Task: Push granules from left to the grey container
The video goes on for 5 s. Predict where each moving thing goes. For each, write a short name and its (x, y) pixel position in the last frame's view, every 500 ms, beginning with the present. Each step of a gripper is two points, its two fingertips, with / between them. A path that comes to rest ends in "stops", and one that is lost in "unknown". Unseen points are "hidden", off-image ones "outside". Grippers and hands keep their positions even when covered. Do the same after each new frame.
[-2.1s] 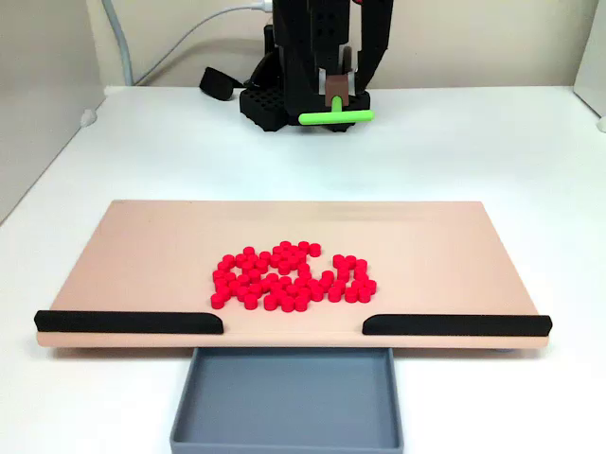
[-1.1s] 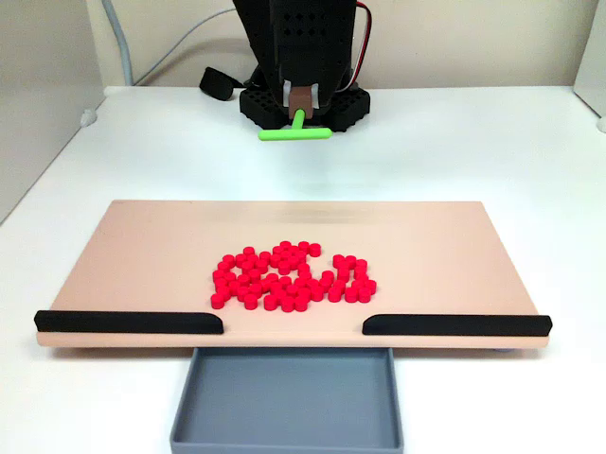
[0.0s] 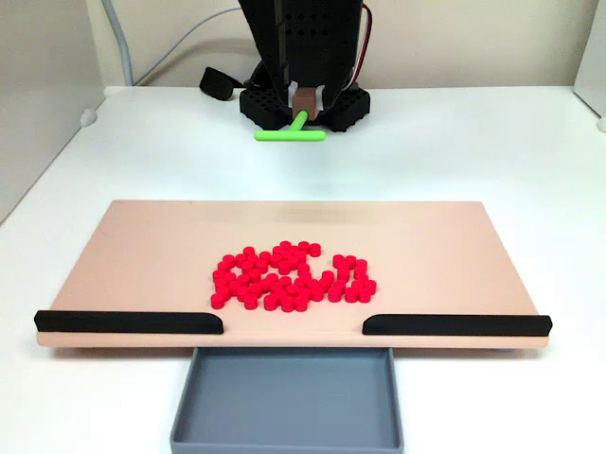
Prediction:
green T-shaped pusher with brown handle: (295, 117) (316, 128) (354, 153) (395, 183) (420, 207) (430, 218) (433, 247) (429, 267) (429, 275) (429, 277) (424, 278)
black robot gripper: (290, 106)/(322, 109) (316, 113)/(349, 118) (363, 131)/(395, 143) (415, 158)/(443, 178) (450, 182)/(470, 207) (466, 195)/(483, 222) (472, 223)/(488, 253) (469, 242)/(484, 273) (469, 250)/(484, 282) (469, 252)/(484, 285) (464, 254)/(479, 287)

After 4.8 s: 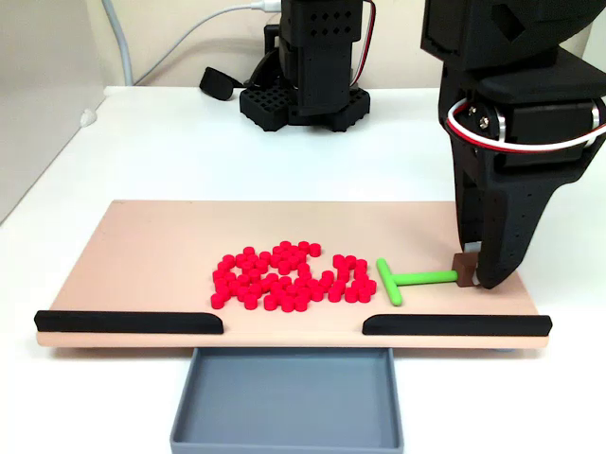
green T-shaped pusher with brown handle: (430, 277) (416, 280) (407, 278) (398, 277) (392, 277) (385, 277) (376, 278) (369, 280) (363, 282) (361, 283) (374, 248)
pile of red granules: (289, 278) (288, 278) (286, 278) (284, 278) (283, 278) (281, 278) (279, 279) stops
black robot gripper: (470, 253)/(485, 286) (455, 255)/(471, 288) (447, 254)/(461, 287) (438, 253)/(452, 286) (431, 252)/(446, 285) (424, 252)/(439, 285) (414, 252)/(430, 285) (407, 252)/(423, 285) (400, 254)/(418, 287) (398, 254)/(416, 288) (409, 219)/(431, 248)

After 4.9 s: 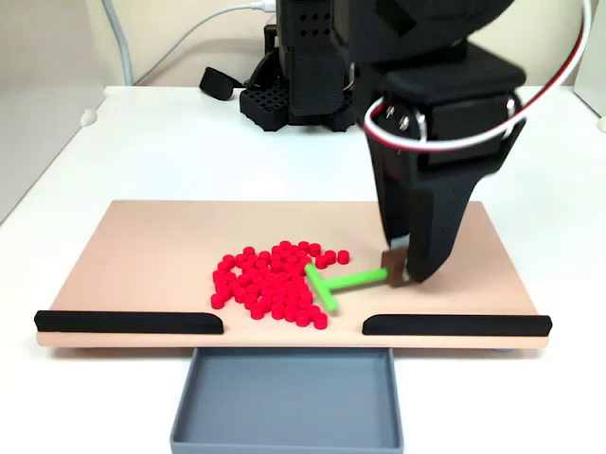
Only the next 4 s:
green T-shaped pusher with brown handle: (357, 277) (442, 131) (339, 104) (325, 105) (309, 109) (298, 112) (296, 113) (303, 113) (314, 113)
black robot gripper: (396, 247)/(416, 279) (461, 106)/(494, 124) (337, 85)/(373, 91) (313, 92)/(349, 94) (296, 97)/(331, 99) (287, 100)/(322, 102) (286, 100)/(320, 102) (290, 101)/(325, 102) (296, 101)/(331, 101)

